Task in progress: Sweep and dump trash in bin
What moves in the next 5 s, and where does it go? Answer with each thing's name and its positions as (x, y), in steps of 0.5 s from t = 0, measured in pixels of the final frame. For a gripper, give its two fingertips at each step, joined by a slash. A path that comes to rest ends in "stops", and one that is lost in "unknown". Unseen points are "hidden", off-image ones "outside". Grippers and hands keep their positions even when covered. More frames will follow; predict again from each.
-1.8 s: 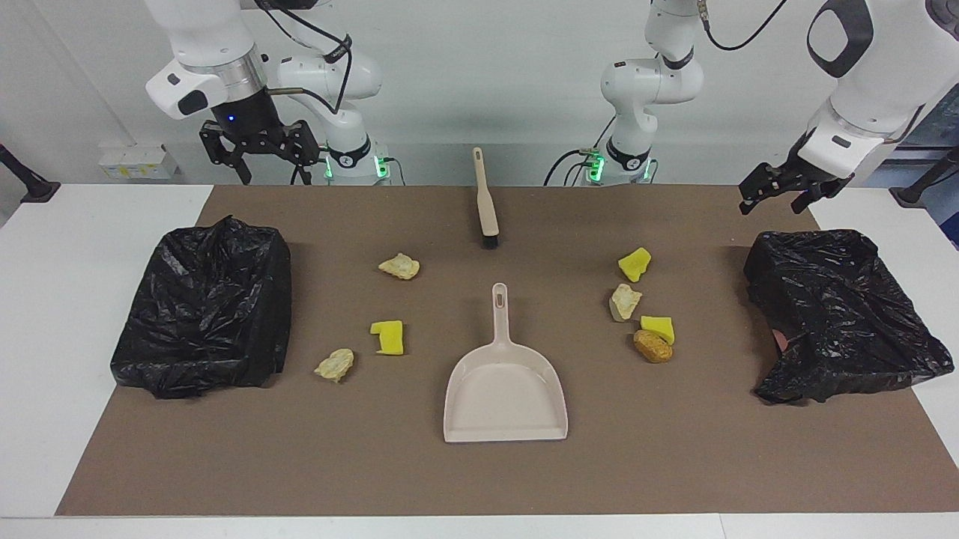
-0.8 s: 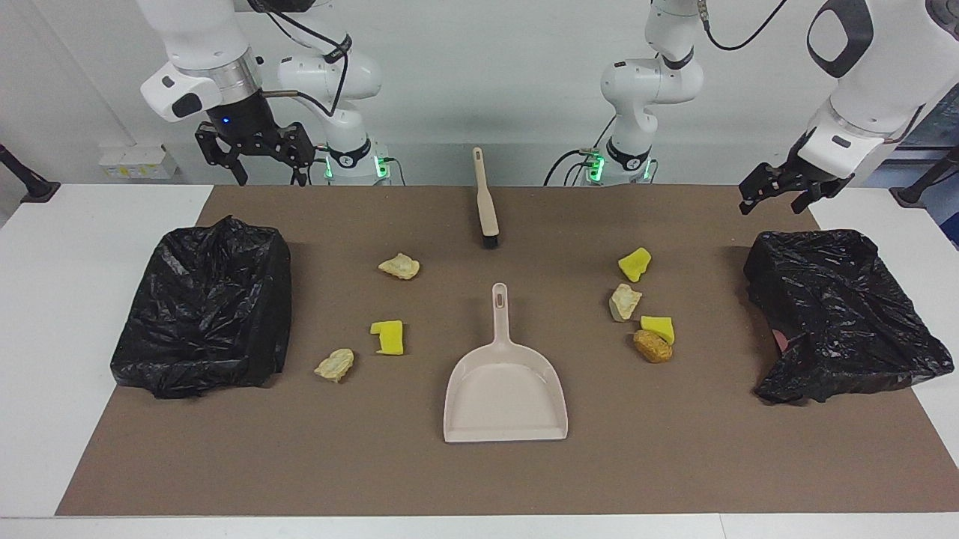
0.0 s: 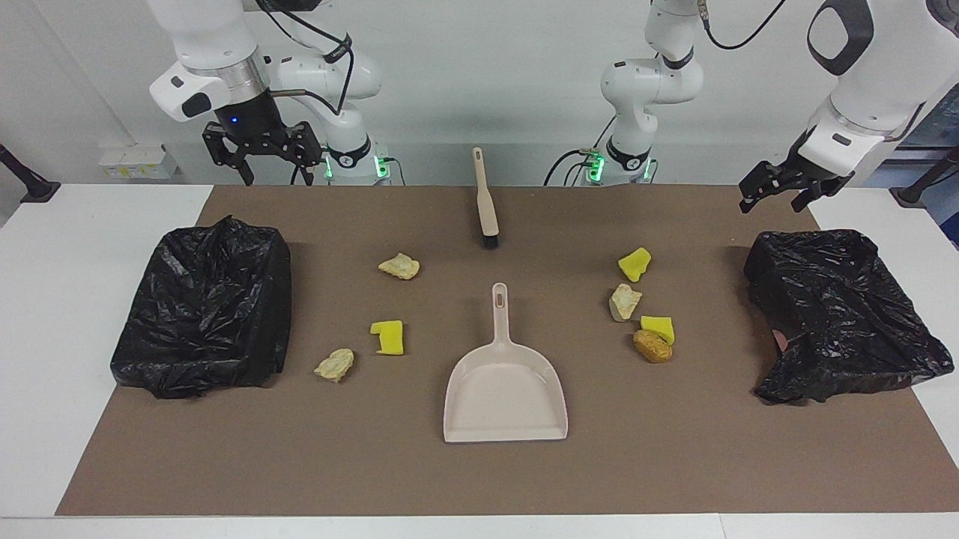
beige dustpan: (505, 383) (505, 383) (505, 383) (505, 383) (505, 383) (505, 383) (506, 383) (495, 383) (498, 387) (512, 364) (517, 340)
robot's left gripper: (746, 209)/(794, 207) (745, 204)/(794, 203) (687, 206)/(735, 210) (621, 208)/(665, 214) (563, 201)/(603, 206) (513, 185)/(549, 189) (479, 173)/(513, 175) (469, 171)/(502, 173) (462, 179)/(495, 181) (466, 183)/(488, 184) (478, 184)/(487, 184)
robot's right gripper: (252, 182)/(308, 183) (274, 194)/(329, 194) (359, 244)/(411, 245) (434, 293)/(484, 294) (475, 307)/(520, 305) (467, 300)/(509, 298) (468, 302)/(508, 301) (480, 306)/(495, 305) (468, 306)/(483, 304) (450, 307)/(463, 299) (443, 304)/(450, 292)

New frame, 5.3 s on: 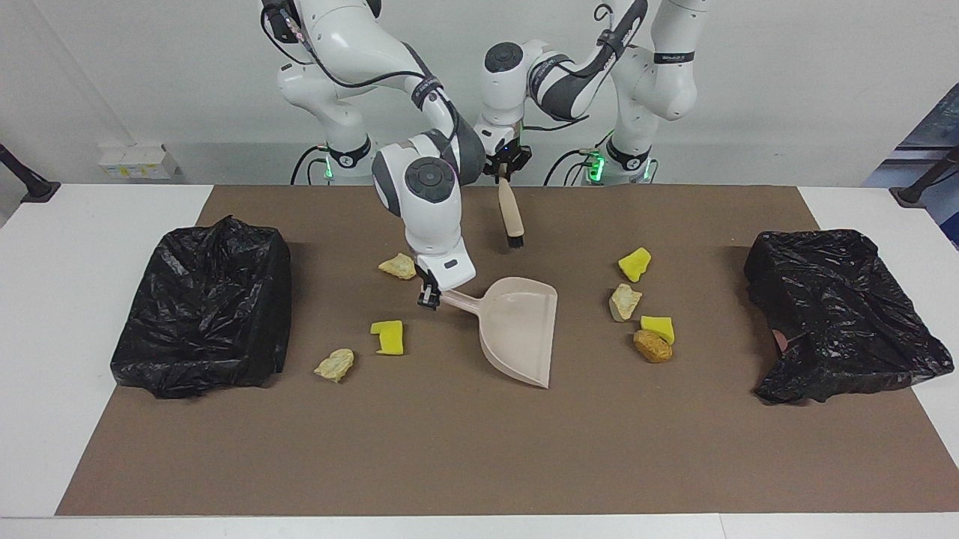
beige dustpan: (512, 325) (517, 316) (517, 316) (517, 316) (518, 314) (519, 312) (520, 307) (517, 305) (514, 305) stops
beige hand brush with black bristles: (509, 207) (575, 236) (611, 241) (643, 234) (636, 235) (626, 253) (619, 272) (587, 281) (551, 286) (615, 302) (690, 316)
yellow sponge wedge: (634, 264) (634, 264) (634, 264) (634, 264) (630, 266) (615, 277) (599, 279) (563, 289) (520, 297) stops
pale bread chunk: (623, 301) (623, 301) (623, 301) (623, 301) (623, 302) (620, 306) (615, 309) (575, 320) (524, 327) (517, 329) (514, 331)
robot's left gripper: (496, 182)/(505, 180) (546, 212)/(554, 208) (580, 225)/(588, 219) (614, 217)/(621, 210) (605, 217)/(611, 210) (598, 237)/(606, 231) (594, 249)/(603, 245) (553, 255)/(563, 254) (525, 252)/(536, 251) (596, 268)/(607, 266) (676, 285)/(687, 282)

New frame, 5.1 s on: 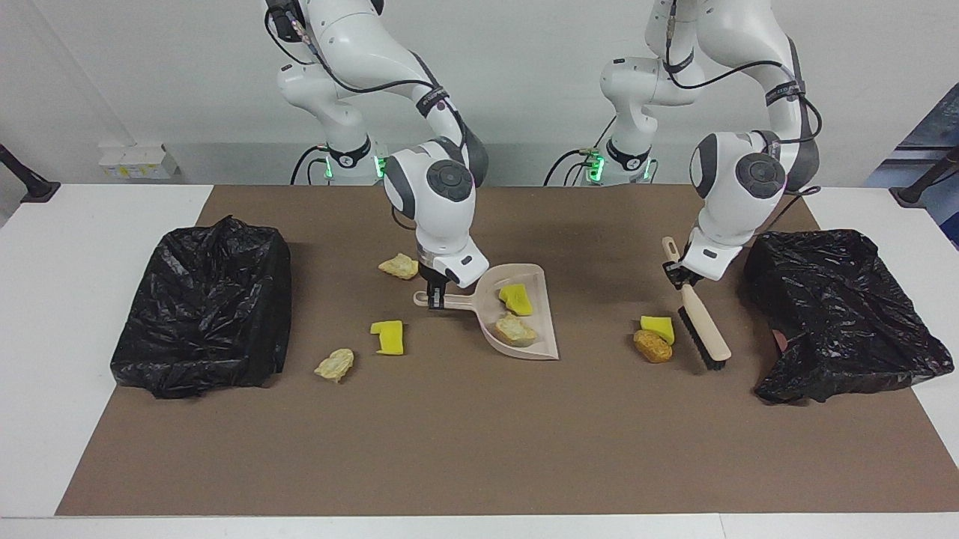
beige dustpan: (509, 308) (504, 312) (503, 313) (499, 315) (489, 320) (491, 316) (490, 314) (484, 316) (442, 325) (361, 312) (265, 285)
beige hand brush with black bristles: (700, 317) (631, 316) (557, 294) (550, 282) (579, 270) (571, 270) (537, 265) (508, 255) (518, 234) (512, 217) (501, 212)
yellow sponge wedge: (515, 298) (512, 301) (510, 300) (497, 294) (485, 298) (485, 294) (482, 295) (471, 301) (434, 306) (357, 291) (266, 264)
pale bread chunk: (514, 331) (510, 335) (508, 336) (497, 339) (486, 344) (488, 340) (488, 338) (482, 340) (437, 349) (348, 336) (248, 308)
yellow sponge piece: (658, 328) (605, 320) (544, 306) (527, 295) (545, 295) (543, 295) (524, 293) (488, 291) (456, 297) (384, 283) (294, 258)
golden brown bread roll: (652, 346) (601, 341) (538, 323) (505, 318) (494, 323) (494, 319) (493, 317) (487, 318) (445, 325) (363, 312) (267, 285)
robot's left gripper: (677, 286)/(688, 284) (620, 286)/(631, 286) (539, 265)/(550, 266) (537, 256)/(548, 256) (559, 237)/(569, 236) (558, 245)/(567, 242) (508, 237)/(517, 235) (482, 233)/(490, 231) (504, 209)/(513, 207) (494, 186)/(504, 185) (492, 192)/(501, 191)
robot's right gripper: (433, 310)/(433, 298) (427, 314)/(428, 301) (427, 315)/(427, 302) (424, 317)/(424, 304) (403, 325)/(404, 312) (414, 322)/(413, 309) (413, 322)/(413, 309) (409, 323)/(408, 311) (371, 330)/(373, 317) (266, 311)/(272, 297) (162, 267)/(170, 254)

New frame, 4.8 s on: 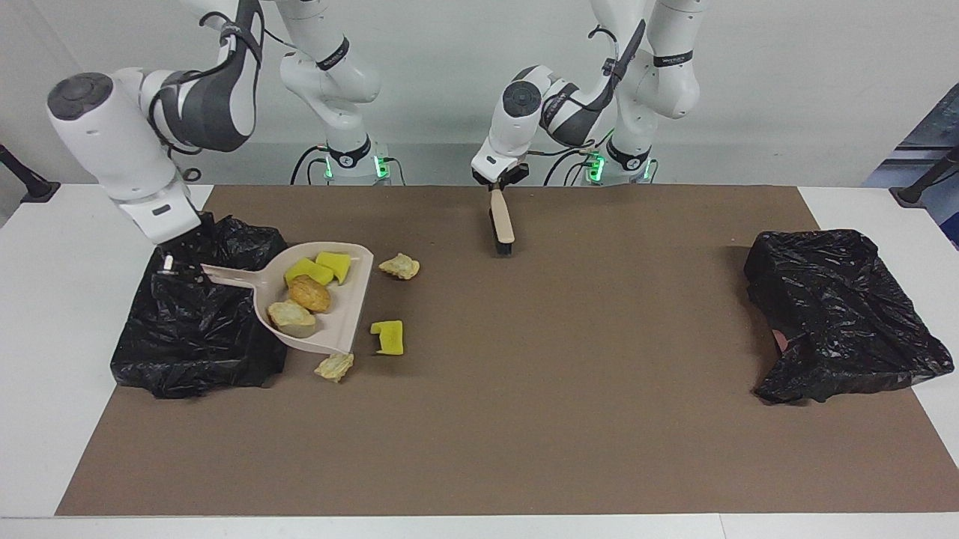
beige dustpan: (309, 293) (209, 275) (165, 276) (156, 265) (142, 254) (159, 261) (248, 300) (348, 335) (435, 363) (504, 374) (522, 378)
yellow sponge wedge: (307, 273) (214, 253) (179, 256) (190, 250) (198, 260) (201, 269) hidden (201, 269) stops
pale bread chunk: (292, 317) (193, 295) (163, 297) (213, 297) (225, 296) (225, 296) hidden (225, 296) stops
yellow sponge piece: (334, 265) (242, 248) (208, 251) (222, 247) (227, 246) (228, 246) hidden (228, 246) stops
golden brown bread roll: (309, 293) (214, 274) (192, 282) (232, 276) (241, 275) (241, 275) hidden (241, 275) stops
robot's left gripper: (489, 189)/(498, 189) (487, 193)/(508, 191) (500, 214)/(534, 210) (553, 252)/(587, 250) (622, 274)/(660, 276) (695, 275)/(737, 278) (745, 246)/(792, 247) (750, 224)/(797, 221) (747, 208)/(793, 205) (742, 207)/(789, 204) (730, 208)/(780, 207)
robot's right gripper: (208, 286)/(215, 272) (98, 252)/(107, 239) (47, 245)/(57, 232) (46, 228)/(56, 214) (15, 189)/(26, 175) (41, 192)/(55, 180) (166, 225)/(183, 216) (305, 248)/(322, 244) (422, 278)/(438, 276) (502, 290)/(517, 290) (521, 296)/(535, 296)

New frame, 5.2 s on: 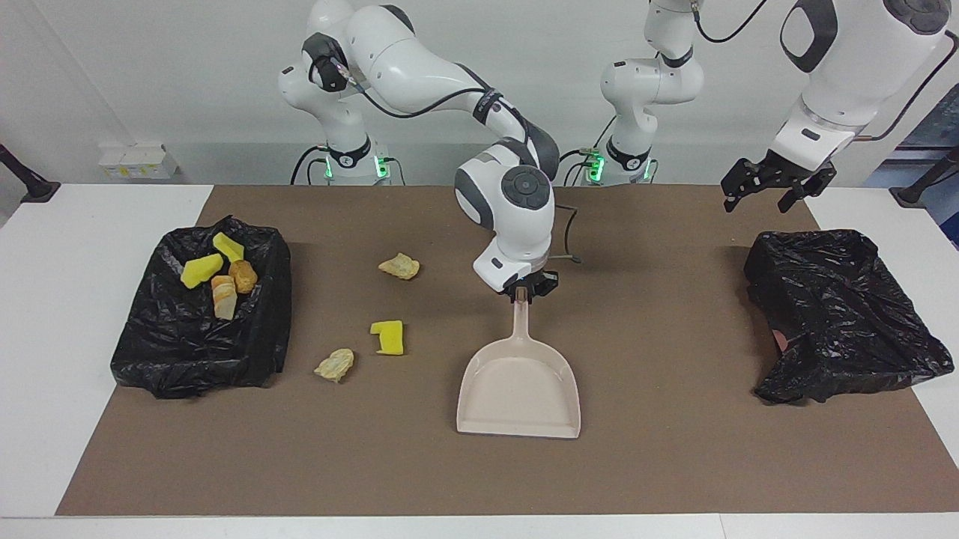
beige dustpan: (518, 380) (521, 379) (521, 379) (521, 379) (521, 379) (521, 379) (521, 379) (521, 379) (521, 379) (526, 379) (546, 375)
beige hand brush with black bristles: hidden hidden (502, 210) (502, 210) (502, 210) (502, 210) (502, 210) (501, 210) (491, 210) (455, 214) (397, 222)
robot's left gripper: (731, 208)/(781, 208) (731, 208)/(782, 208) (729, 209)/(780, 209) (697, 225)/(748, 229) (639, 252)/(688, 258) (564, 277)/(609, 281) (519, 295)/(562, 297) (504, 309)/(546, 311) (510, 313)/(530, 314) (519, 314)/(533, 315) (569, 309)/(583, 314)
robot's right gripper: (514, 301)/(528, 301) (508, 300)/(531, 300) (491, 258)/(529, 258) (470, 192)/(509, 189) (465, 174)/(499, 168) (477, 175)/(508, 168) (474, 180)/(502, 174) (482, 180)/(493, 177) (483, 179)/(492, 178) (455, 173)/(465, 173) (417, 179)/(427, 182)

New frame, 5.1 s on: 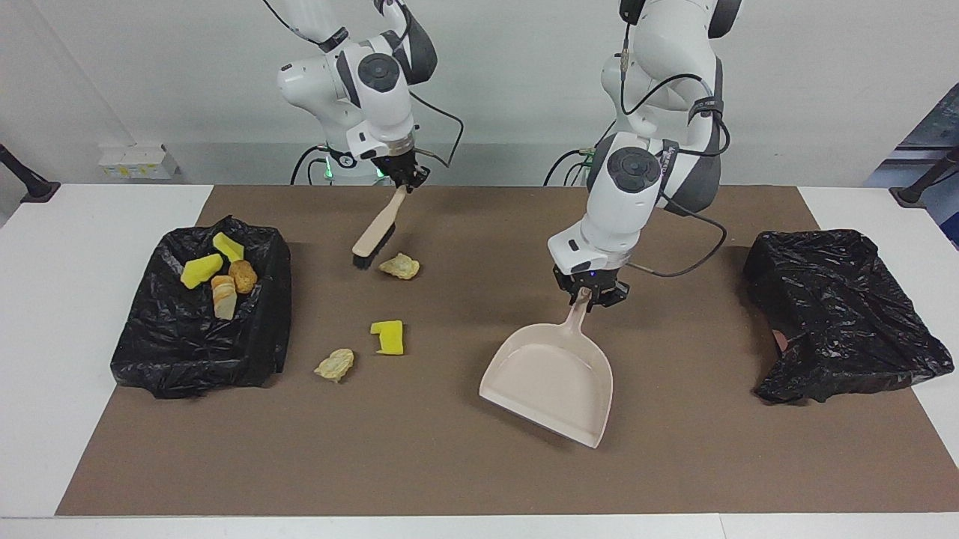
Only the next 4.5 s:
beige dustpan: (551, 374) (547, 327) (521, 283) (511, 280) (513, 282) (514, 285) (512, 288) (510, 293) stops
beige hand brush with black bristles: (381, 225) (379, 228) (398, 245) (427, 248) (452, 243) (453, 248) (375, 293) (324, 323) (316, 337) (366, 325)
pale bread chunk: (399, 266) (399, 266) (406, 266) (441, 269) (479, 267) (509, 265) (509, 268) (507, 272) stops
notched yellow sponge piece: (388, 337) (388, 337) (388, 337) (388, 337) (388, 337) (388, 337) (388, 337) (388, 337) (388, 337) (410, 329)
pale bread chunk: (334, 364) (334, 364) (334, 364) (334, 364) (334, 364) (334, 364) (334, 364) (334, 364) (338, 360) (383, 340)
robot's left gripper: (574, 302)/(588, 308) (586, 264)/(598, 272) (573, 241)/(581, 251) (569, 248)/(574, 258) (569, 253)/(574, 263) (569, 254)/(574, 264) (569, 255)/(574, 266) (566, 257)/(573, 267) stops
robot's right gripper: (401, 187)/(410, 191) (401, 191)/(409, 195) (416, 206)/(424, 209) (439, 208)/(449, 210) (468, 191)/(478, 189) (451, 206)/(461, 205) (374, 245)/(386, 246) (309, 273)/(321, 273) (300, 289)/(312, 288) (348, 280)/(359, 278)

